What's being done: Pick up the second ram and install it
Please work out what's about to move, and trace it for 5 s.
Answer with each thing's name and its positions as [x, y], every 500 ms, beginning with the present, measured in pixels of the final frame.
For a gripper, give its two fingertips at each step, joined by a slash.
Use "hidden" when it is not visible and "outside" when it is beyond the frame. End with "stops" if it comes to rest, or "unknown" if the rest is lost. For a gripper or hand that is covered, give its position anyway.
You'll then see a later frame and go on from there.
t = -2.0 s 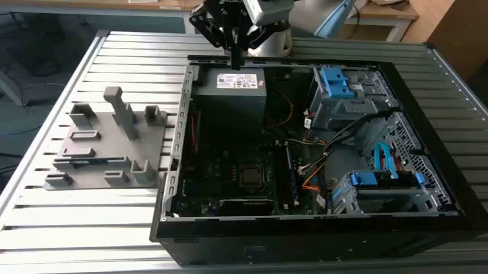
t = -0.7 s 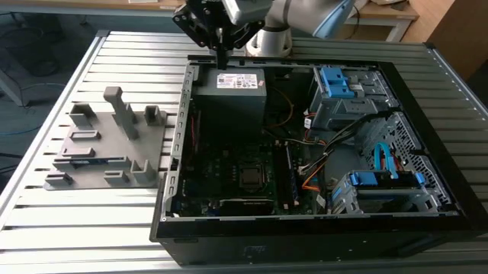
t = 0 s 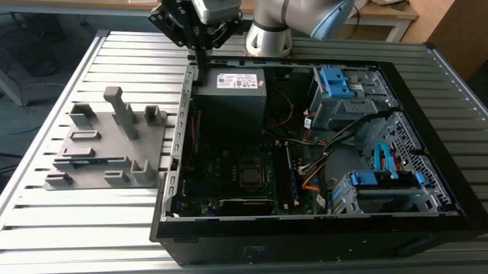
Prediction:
gripper: [204, 65]/[204, 65] [192, 65]/[192, 65] [184, 66]/[184, 66] [179, 66]/[179, 66] [176, 67]/[175, 67] [173, 67]/[173, 67] [167, 70]/[167, 70] [161, 74]/[161, 74] [153, 75]/[153, 75] [146, 76]/[146, 76] [142, 76]/[142, 76]

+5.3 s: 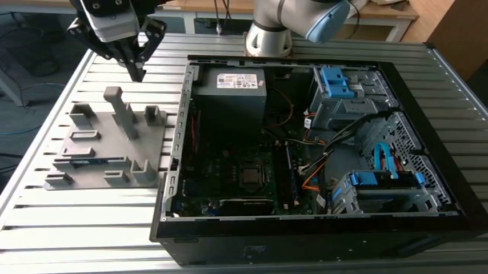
gripper: [140, 77]/[140, 77] [138, 78]/[138, 78] [135, 80]/[134, 80] [128, 83]/[128, 83] [120, 85]/[120, 85] [117, 88]/[116, 88] [112, 92]/[112, 92] [110, 95]/[110, 95] [107, 99]/[107, 99] [104, 103]/[104, 103] [102, 107]/[102, 107]

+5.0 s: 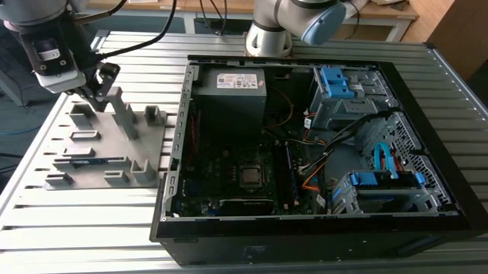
gripper: [102, 107]/[102, 107] [101, 110]/[101, 110] [102, 114]/[102, 114] [104, 117]/[103, 117] [105, 120]/[105, 120] [101, 123]/[101, 123] [95, 128]/[95, 128] [92, 137]/[92, 137] [89, 143]/[89, 143] [88, 146]/[88, 146] [89, 149]/[89, 149]

